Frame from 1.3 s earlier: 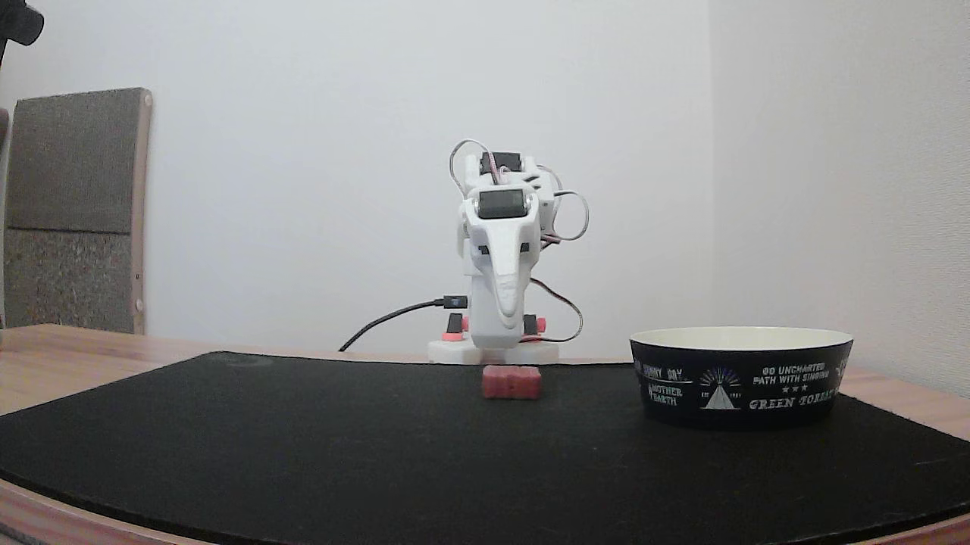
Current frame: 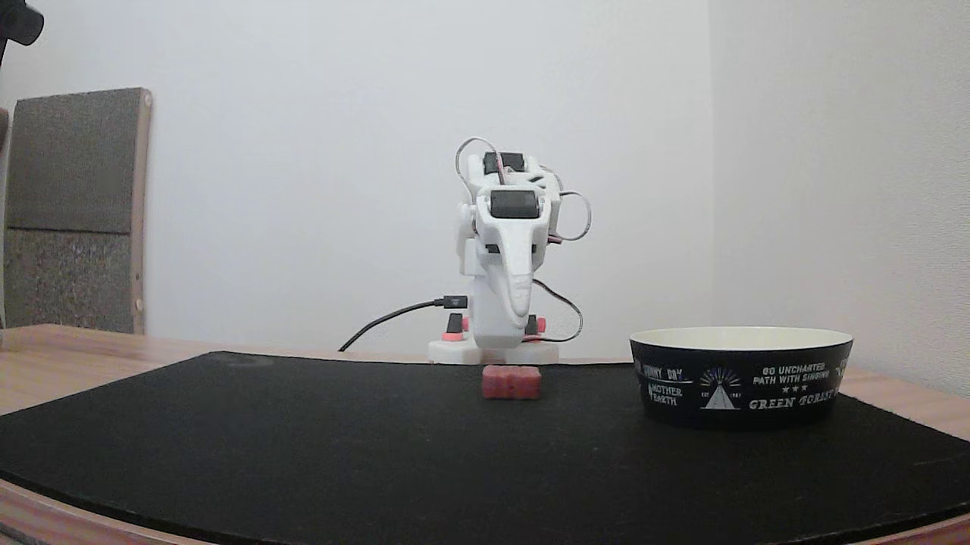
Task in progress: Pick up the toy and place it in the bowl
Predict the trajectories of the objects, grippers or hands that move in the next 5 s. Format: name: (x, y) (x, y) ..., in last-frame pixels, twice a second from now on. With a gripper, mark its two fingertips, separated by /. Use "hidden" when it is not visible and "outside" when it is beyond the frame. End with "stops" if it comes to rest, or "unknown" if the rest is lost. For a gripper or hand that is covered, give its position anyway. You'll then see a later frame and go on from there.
red toy block: (511, 381) (511, 381) (511, 381) (511, 381) (511, 381) (511, 381) (511, 381) (512, 381) (634, 309) hidden hidden
white robot gripper: (520, 313)/(518, 329) (520, 263)/(513, 331) (515, 278)/(511, 340) (507, 335)/(511, 356) (503, 380)/(510, 377) (494, 406)/(505, 389) (490, 404)/(502, 388) (503, 400)/(506, 388) (641, 313)/(619, 317) (656, 245)/(632, 285) (587, 225)/(575, 289)

